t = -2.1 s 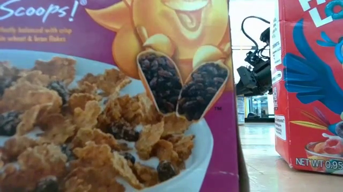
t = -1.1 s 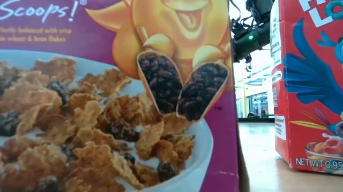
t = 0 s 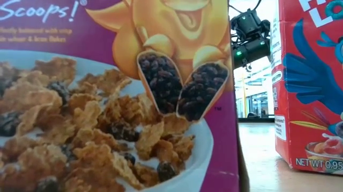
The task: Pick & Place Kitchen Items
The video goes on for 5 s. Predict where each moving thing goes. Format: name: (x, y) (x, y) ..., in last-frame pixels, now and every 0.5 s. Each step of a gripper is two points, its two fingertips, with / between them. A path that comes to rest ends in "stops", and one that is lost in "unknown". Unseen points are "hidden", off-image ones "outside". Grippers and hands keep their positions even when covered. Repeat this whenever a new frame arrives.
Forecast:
black robot gripper: (188, 74)/(201, 79) (187, 76)/(202, 82) (184, 76)/(204, 83) (182, 73)/(206, 81) (185, 58)/(209, 67) (196, 43)/(222, 53) (232, 28)/(263, 24) (263, 13)/(300, 13) (289, 8)/(332, 8) (292, 10)/(336, 10) (294, 12)/(339, 12)

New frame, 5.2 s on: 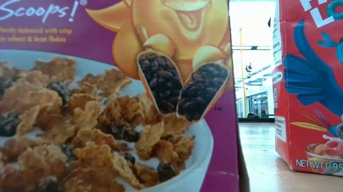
red Froot Loops cereal box: (322, 78) (317, 76) (287, 19) hidden hidden hidden hidden hidden hidden hidden hidden
black robot gripper: (295, 13)/(340, 13) (288, 7)/(340, 7) outside outside outside outside outside outside (186, 61)/(210, 66) (188, 74)/(212, 79) (188, 77)/(212, 83)

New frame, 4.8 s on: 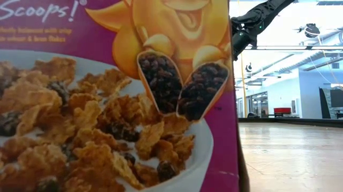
black robot gripper: (188, 77)/(212, 83) (188, 77)/(212, 83) (184, 73)/(211, 80) (181, 68)/(207, 77) (181, 68)/(204, 77) (184, 71)/(206, 80) (185, 72)/(206, 81) stops

